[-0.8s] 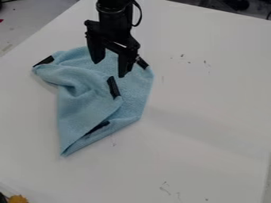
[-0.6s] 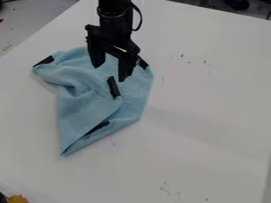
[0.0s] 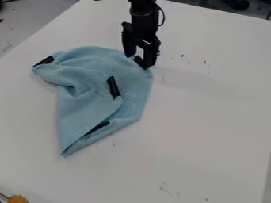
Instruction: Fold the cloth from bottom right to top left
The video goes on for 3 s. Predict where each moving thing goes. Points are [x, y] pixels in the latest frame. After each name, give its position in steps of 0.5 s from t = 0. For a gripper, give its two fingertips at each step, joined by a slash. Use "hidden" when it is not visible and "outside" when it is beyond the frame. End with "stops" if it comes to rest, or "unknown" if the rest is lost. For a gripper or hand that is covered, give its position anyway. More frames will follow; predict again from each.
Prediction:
light blue cloth: [96, 91] [96, 91] [96, 91] [96, 91] [95, 89] [91, 90] [85, 97]
black robot gripper: [129, 56]/[148, 67] [129, 55]/[147, 64] [130, 55]/[147, 64] [133, 58]/[145, 65] [131, 47]/[136, 49] [97, 39]/[101, 41] [54, 60]/[60, 61]

